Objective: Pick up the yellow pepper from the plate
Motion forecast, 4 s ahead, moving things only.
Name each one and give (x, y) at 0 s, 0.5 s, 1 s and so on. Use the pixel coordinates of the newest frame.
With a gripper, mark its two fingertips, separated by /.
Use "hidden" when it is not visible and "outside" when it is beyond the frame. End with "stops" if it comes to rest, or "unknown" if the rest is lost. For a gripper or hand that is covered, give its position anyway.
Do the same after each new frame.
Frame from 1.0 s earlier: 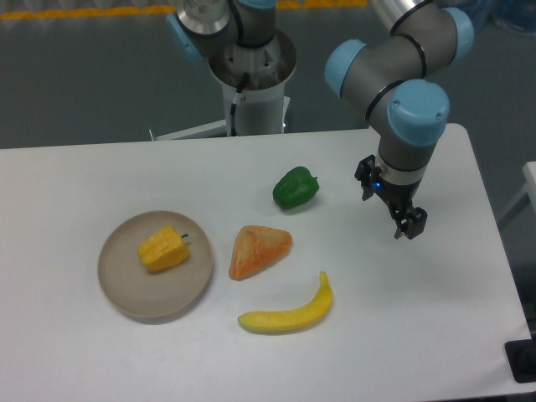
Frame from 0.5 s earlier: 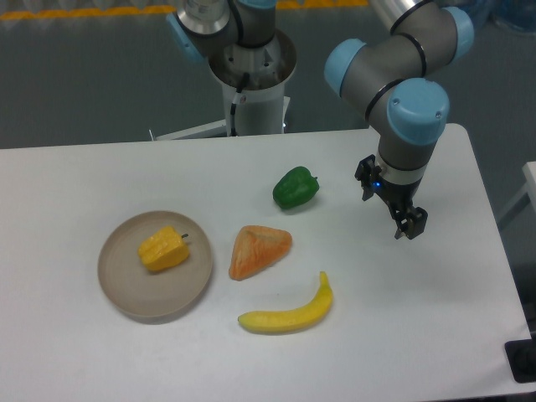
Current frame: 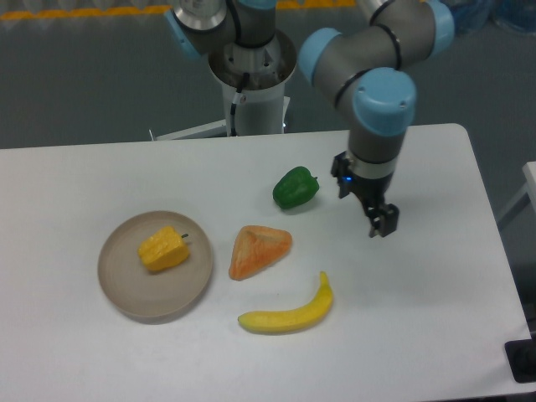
yellow pepper: (163, 249) (163, 249) (163, 249) (163, 249) (162, 249) (160, 249) (191, 244) (246, 234) (282, 227)
gripper: (376, 232)/(347, 196) (282, 243)/(258, 207) (218, 246)/(196, 211) (185, 249)/(163, 214) (171, 262)/(150, 227) (163, 254)/(156, 243) (164, 251)/(164, 251) (222, 241)/(222, 241) (317, 221)/(317, 221)

